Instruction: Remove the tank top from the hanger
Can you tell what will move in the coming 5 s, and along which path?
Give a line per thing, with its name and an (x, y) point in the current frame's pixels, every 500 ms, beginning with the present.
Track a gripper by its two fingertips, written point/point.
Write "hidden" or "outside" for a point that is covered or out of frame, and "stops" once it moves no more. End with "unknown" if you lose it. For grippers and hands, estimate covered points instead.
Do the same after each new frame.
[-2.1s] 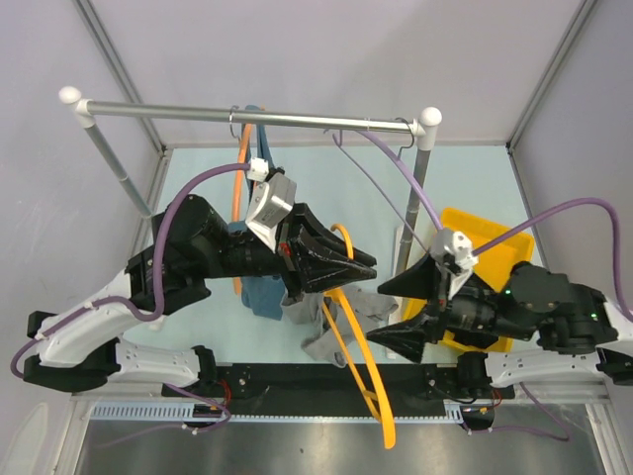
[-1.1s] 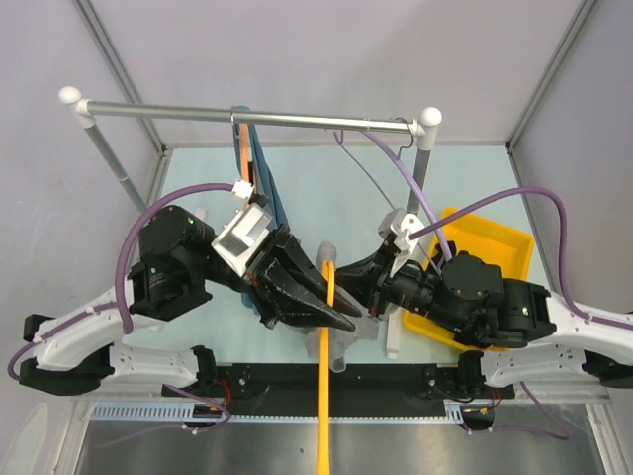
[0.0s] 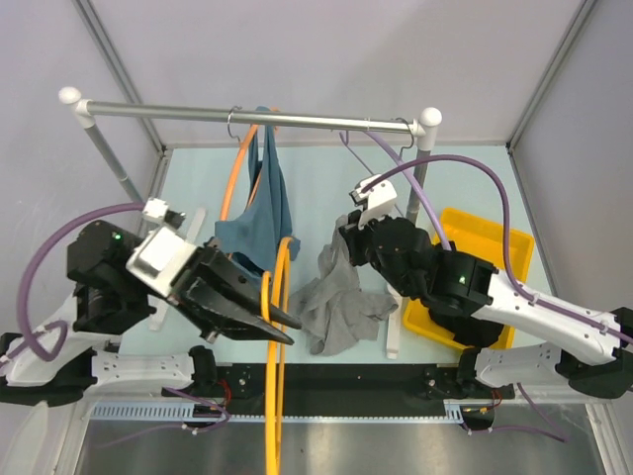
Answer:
grey tank top: (338, 297) (334, 308) (331, 317) (331, 317) (332, 317) (332, 323) (329, 329) (345, 281) (425, 158) (459, 141) (495, 174)
yellow-orange plastic hanger: (275, 361) (279, 355) (290, 352) (303, 354) (290, 354) (296, 343) (324, 329) (288, 332) (309, 332) (325, 332) (338, 337)
robot's left gripper: (302, 329)/(299, 335) (303, 291)/(301, 297) (306, 290)/(304, 295) (323, 295)/(322, 301) (309, 297)/(308, 302) (322, 280)/(321, 285) (337, 261)/(337, 266) (293, 270)/(292, 276) (320, 271)/(319, 276) (345, 271)/(344, 276) (365, 276)/(364, 281)
robot's right gripper: (344, 227)/(344, 227) (334, 274)/(334, 274) (328, 330)/(358, 308) (318, 328)/(351, 316) (329, 323)/(350, 323) (357, 333)/(359, 332) (319, 340)/(321, 338) (354, 257)/(355, 255) (458, 94)/(462, 92) outside outside

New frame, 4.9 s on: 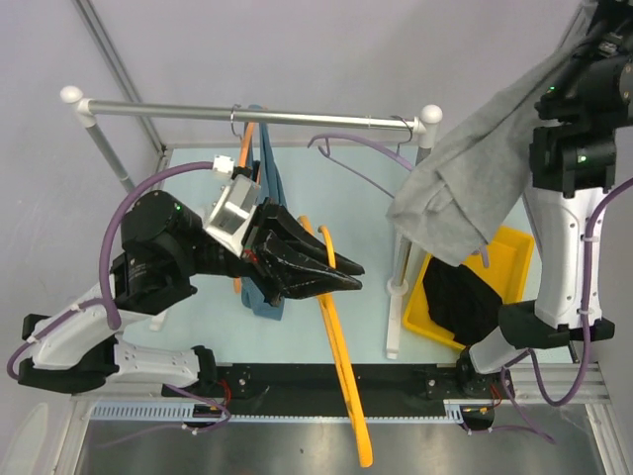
grey tank top: (487, 163) (524, 215) (532, 223) (486, 274) (481, 281) (481, 275) stops
yellow-orange plastic hanger: (336, 336) (342, 338) (346, 336) (344, 335) (339, 331) (307, 344) (302, 352) (308, 351) (311, 344) (310, 332) (315, 317)
purple hanger: (405, 181) (398, 189) (399, 198) (384, 201) (380, 197) (384, 192) (381, 193) (380, 194) (382, 199) (387, 201) (391, 202)
robot's left gripper: (360, 274)/(359, 280) (367, 271)/(366, 275) (373, 268)/(372, 272) (370, 267)/(369, 271) (365, 261)/(364, 265) (329, 279)/(328, 284) (326, 299)/(324, 303) (336, 289)/(334, 294) (341, 277)/(340, 281) (335, 271)/(334, 276) (337, 267)/(336, 272)
robot's right gripper: outside (577, 143)/(579, 144) (591, 166)/(593, 167) (499, 245)/(501, 246) (467, 242)/(501, 264) (430, 256)/(460, 260) (418, 307)/(417, 288) (379, 329)/(373, 309) (312, 368)/(313, 345) (325, 355)/(326, 335) (300, 370)/(301, 354)

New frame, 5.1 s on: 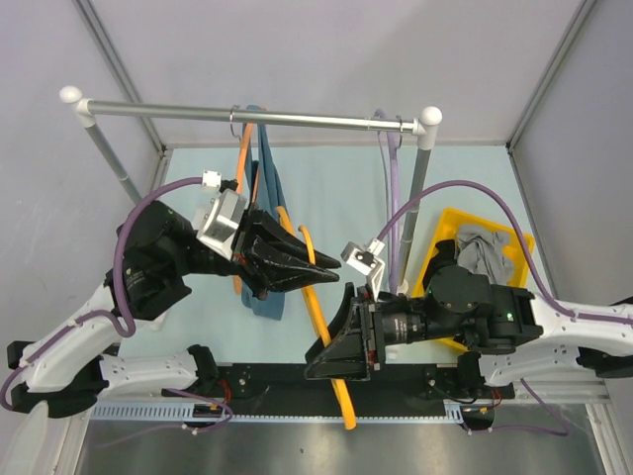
yellow-orange plastic hanger: (316, 315) (318, 313) (310, 278) (310, 213) (306, 189) (324, 190) (332, 191) (340, 192) stops
salmon-orange hanger with metal hook: (244, 196) (244, 196) (244, 196) (244, 196) (244, 196) (244, 196) (244, 196) (244, 196) (245, 193) (246, 188) (241, 182)
purple hanger: (391, 202) (399, 200) (399, 195) (400, 187) (402, 189) (403, 195) (402, 197) stops
robot's left gripper: (338, 267)/(337, 271) (340, 262)/(339, 266) (322, 220)/(322, 278) (197, 199)/(217, 241) (216, 209)/(247, 237) (206, 183)/(245, 201) (218, 182)/(260, 195) (217, 184)/(258, 195) (208, 183)/(240, 187) (247, 173)/(266, 175) (251, 170)/(255, 170)
robot's right gripper: (306, 371)/(306, 356) (320, 378)/(319, 373) (303, 357)/(303, 356) (283, 273)/(283, 273) (276, 228)/(276, 229) (294, 224)/(294, 224) (304, 230)/(309, 235) (330, 248)/(343, 250) (364, 282)/(374, 267) (379, 291)/(383, 270) (377, 285)/(383, 264)

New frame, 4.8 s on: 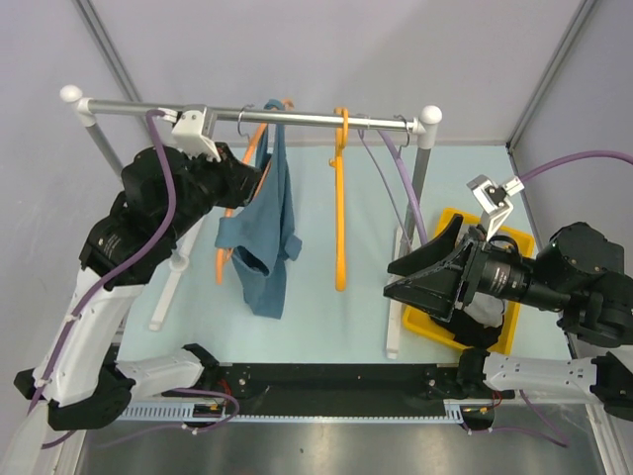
yellow-orange plastic hanger: (340, 195) (348, 195) (347, 195) (341, 195) (342, 194) (335, 195) (326, 194) (319, 191) (318, 190) (323, 191) (327, 193)
blue tank top: (264, 231) (258, 212) (246, 251) (269, 286) (282, 311) (289, 323) (291, 326) (292, 327) (296, 323) (303, 316) (304, 314)
salmon-orange hanger with metal hook: (246, 185) (231, 176) (214, 219) (250, 259) (273, 285) (290, 296) (294, 299) (295, 301) (292, 301) (286, 300) (278, 297)
purple hanger: (399, 200) (399, 200) (395, 200) (396, 200) (393, 199) (377, 203) (375, 204) (374, 204) (369, 203) (371, 198) (377, 196)
robot's left gripper: (253, 171)/(257, 171) (239, 159)/(243, 159) (213, 217)/(216, 218) (252, 254)/(254, 256) (278, 289)/(280, 291) (293, 295)/(294, 296) (297, 298)/(298, 299) (296, 299)/(298, 301) (296, 300)/(298, 301) (289, 300)/(291, 301) (277, 295)/(279, 296)
robot's right gripper: (382, 286)/(386, 265) (374, 280)/(385, 259) (364, 276)/(382, 252) (423, 278)/(434, 251) (410, 313)/(422, 288) (391, 305)/(404, 294) (351, 293)/(364, 283) (352, 278)/(366, 272) (356, 275)/(356, 275) (390, 263)/(390, 263) (387, 278)/(387, 278)

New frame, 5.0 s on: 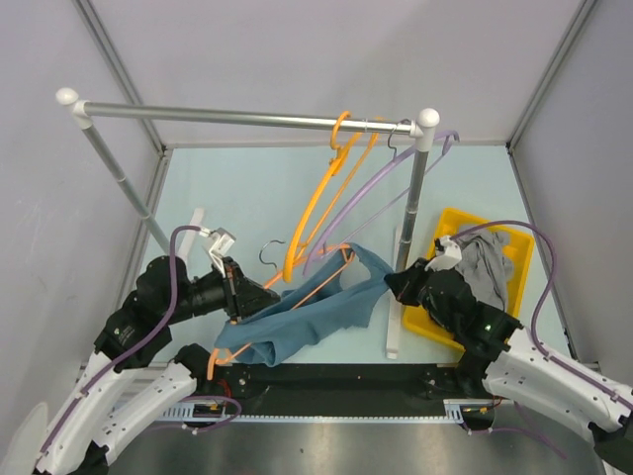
yellow-orange plastic hanger: (326, 193) (328, 190) (307, 188) (286, 186) (277, 183) (283, 185) (288, 188) stops
blue tank top: (305, 314) (300, 320) (292, 323) (283, 326) (280, 327) (280, 328) (279, 329) (296, 329) (316, 329) (326, 329) (326, 329)
salmon-orange hanger with metal hook: (278, 297) (278, 305) (264, 286) (250, 266) (247, 259) (251, 259) (253, 258) (238, 252) (223, 247) (216, 248) (218, 254)
purple hanger: (377, 196) (377, 196) (351, 196) (325, 196) (324, 197) (340, 200) (355, 203) (355, 201) (354, 199) (356, 197) (360, 195)
silver clothes rack: (262, 193) (262, 193) (248, 192) (234, 191) stops
robot's left gripper: (277, 294)/(279, 295) (278, 306)/(279, 307) (261, 294)/(263, 296) (249, 260)/(252, 260) (253, 249)/(255, 248) (259, 252)/(261, 252) (256, 249)/(258, 248) (228, 229)/(230, 228) (213, 232)/(216, 231) (221, 238)/(224, 237) (222, 247)/(225, 246)
robot's right gripper: (389, 278)/(389, 278) (380, 268)/(380, 268) (378, 276)/(378, 276) (346, 290)/(363, 288) (316, 327)/(337, 304) (274, 344)/(294, 314) (298, 334)/(298, 334) (327, 346)/(327, 346) (359, 284)/(359, 284) (332, 316)/(359, 308) (326, 327)/(357, 320)

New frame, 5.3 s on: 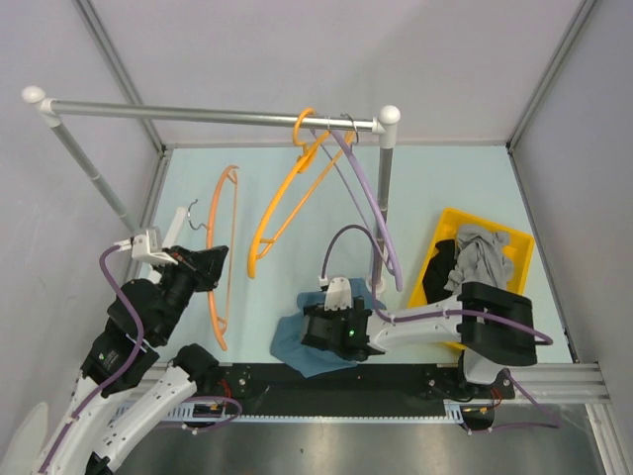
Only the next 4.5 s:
blue tank top: (324, 331) (327, 332) (353, 315) (418, 265) (463, 239) (455, 261) (447, 283) (445, 289) stops
salmon-orange hanger with metal hook: (219, 255) (219, 257) (220, 257) (219, 256) (219, 244) (226, 221) (233, 197) (236, 182) (243, 191) (241, 186)
purple hanger: (362, 194) (366, 190) (359, 187) (360, 186) (360, 187) (362, 188) (363, 189) (361, 194) (355, 200) (347, 202)
robot's left gripper: (222, 247)/(225, 246) (221, 249)/(224, 248) (223, 249)/(225, 248) (221, 250)/(224, 249) (224, 241)/(227, 241) (207, 214)/(211, 214) (240, 192)/(244, 193) (246, 162)/(250, 163) (243, 178)/(250, 179) (175, 215)/(213, 213)
robot's right gripper: (315, 330)/(349, 324) (352, 332)/(353, 332) (360, 315)/(361, 315) (442, 222)/(443, 222) (511, 193)/(512, 194) (456, 239)/(480, 253) (457, 239)/(491, 258) (465, 244)/(500, 262) (458, 248)/(492, 265) (445, 252)/(478, 266)

